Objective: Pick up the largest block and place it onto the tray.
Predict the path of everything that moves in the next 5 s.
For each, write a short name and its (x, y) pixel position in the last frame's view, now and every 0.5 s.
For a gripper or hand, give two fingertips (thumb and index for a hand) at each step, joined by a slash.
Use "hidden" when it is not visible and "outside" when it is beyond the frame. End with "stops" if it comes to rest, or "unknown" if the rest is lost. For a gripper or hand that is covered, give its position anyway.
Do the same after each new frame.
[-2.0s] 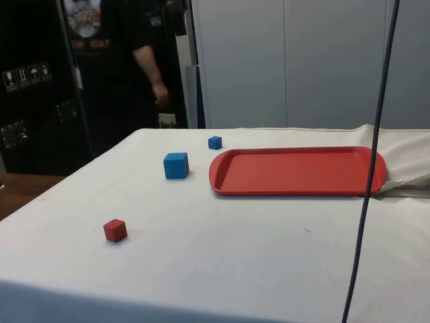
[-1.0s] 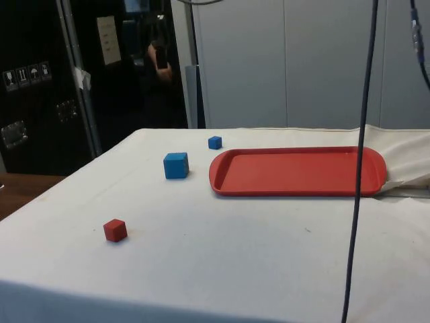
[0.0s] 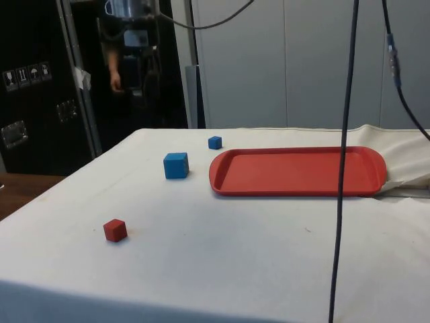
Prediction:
large blue block: (176, 166) (176, 166) (176, 166) (176, 166) (176, 166) (176, 166) (176, 166) (176, 164) (174, 151) (173, 131) (178, 121)
black robot gripper: (140, 107)/(153, 98) (150, 118)/(161, 108) (160, 129)/(169, 118) (164, 143)/(173, 129) (169, 152)/(177, 138) (173, 163)/(180, 148) (174, 171)/(180, 158) (175, 172)/(179, 161) (173, 158)/(177, 149) (172, 137)/(176, 129) (177, 127)/(181, 119)
human hand on the left: (120, 88)/(118, 92) (117, 98)/(115, 103) (118, 100)/(116, 105) (115, 98)/(113, 102) stops

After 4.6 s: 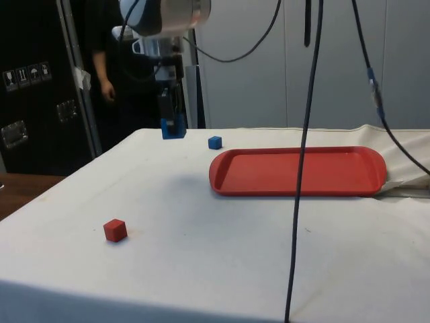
large blue block: (173, 127) (180, 119) (187, 114) (197, 116) (212, 117) (226, 119) (237, 124) (247, 130) (256, 137) (259, 143) (265, 152)
black robot gripper: (172, 133)/(176, 125) (179, 125)/(182, 118) (186, 120)/(189, 112) (197, 122)/(198, 115) (213, 123)/(212, 115) (227, 125)/(225, 118) (239, 130)/(236, 122) (250, 136)/(246, 128) (260, 143)/(253, 134) (264, 150)/(256, 140) (270, 159)/(261, 148)
human hand on the left: (114, 96)/(112, 102) (114, 95)/(112, 100) (114, 95)/(112, 100) (114, 95)/(112, 100) (114, 95)/(112, 100) (113, 92)/(111, 97) (109, 79)/(107, 84) (106, 71)/(104, 77) outside outside outside

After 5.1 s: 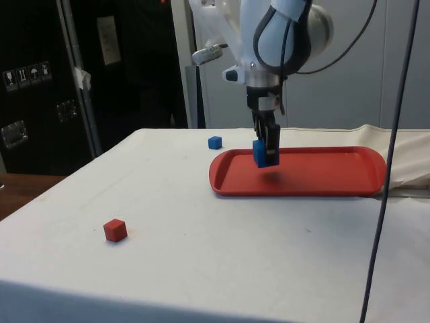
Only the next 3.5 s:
large blue block: (266, 153) (269, 156) (272, 158) (274, 160) stops
black robot gripper: (271, 161)/(262, 149) (275, 163)/(265, 149) (278, 164)/(268, 149) (280, 165)/(269, 148) (280, 163)/(267, 145) (267, 156)/(257, 140) (246, 143)/(237, 128) (228, 128)/(220, 115)

